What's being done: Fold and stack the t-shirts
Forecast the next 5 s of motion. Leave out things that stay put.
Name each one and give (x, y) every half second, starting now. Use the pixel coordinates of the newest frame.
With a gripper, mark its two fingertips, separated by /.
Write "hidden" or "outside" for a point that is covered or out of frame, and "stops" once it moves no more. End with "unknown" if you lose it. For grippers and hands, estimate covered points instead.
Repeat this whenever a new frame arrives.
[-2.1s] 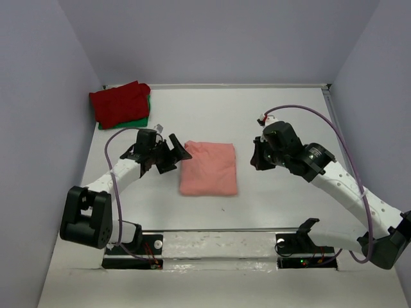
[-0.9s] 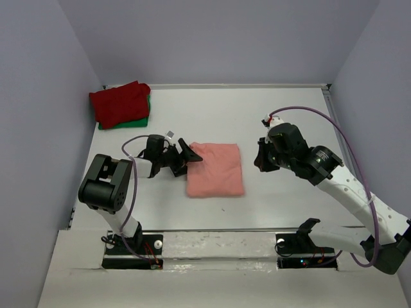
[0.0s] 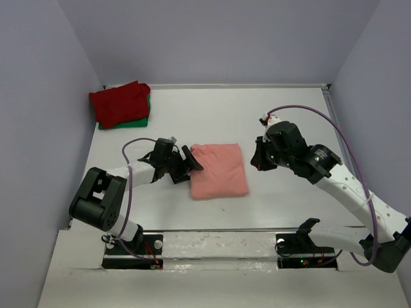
folded pink t-shirt: (219, 171) (221, 169) (224, 167) (210, 154) (194, 141) (185, 131) (180, 119) (171, 107) (167, 103) (157, 97) (149, 93)
robot's left gripper: (189, 178)/(202, 169) (197, 179)/(207, 171) (204, 173)/(204, 173) (189, 155)/(190, 155) (174, 140)/(174, 140) (167, 124)/(167, 124) (165, 112)/(165, 112) (157, 100)/(157, 100) (151, 96)/(151, 96) (144, 90)/(144, 90) (138, 85)/(138, 85)
robot's right gripper: (251, 161)/(251, 161) (251, 160)/(251, 160) (252, 161)/(252, 161) (252, 164)/(252, 164) (251, 165)/(251, 165) (248, 167)/(248, 167) (244, 168)/(244, 168) (243, 168)/(243, 168) stops

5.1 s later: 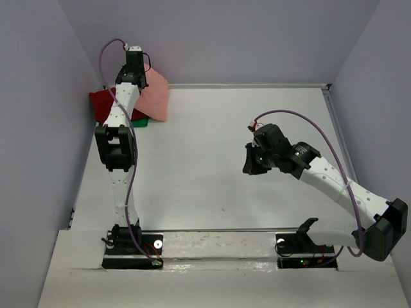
folded pink t-shirt: (148, 92) (143, 88) (138, 83) (133, 78) (130, 87) (126, 90) (123, 91) stops
robot's left gripper: (136, 85)/(136, 85) (130, 77)/(130, 77) (129, 70)/(129, 70) (118, 71)/(118, 71) (114, 82)/(114, 82) (105, 89)/(105, 89) (101, 92)/(102, 92) (94, 97)/(105, 93) (87, 84)/(102, 78) (108, 74)/(108, 74) (109, 85)/(109, 85)

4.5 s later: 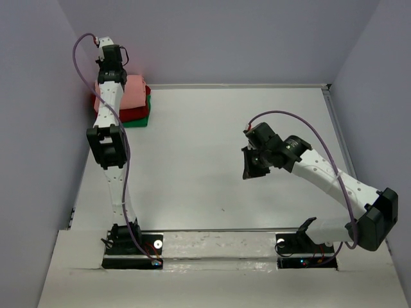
robot's left gripper: (108, 76)/(108, 76) (109, 85)/(109, 85) (103, 96)/(103, 96) (100, 99)/(100, 99) (102, 107)/(102, 107) (108, 80)/(108, 80) (117, 75)/(117, 75) (135, 101)/(135, 101) (128, 85)/(128, 85) (142, 68)/(142, 68) (168, 110)/(168, 110)
robot's right gripper: (242, 178)/(242, 178) (242, 179)/(242, 179) (242, 180)/(242, 180) (241, 179)/(241, 179) (241, 180)/(241, 180) (240, 182)/(240, 182) (241, 179)/(241, 179) (240, 171)/(240, 171) (240, 171)/(240, 171) (243, 173)/(243, 173) (244, 164)/(245, 164)

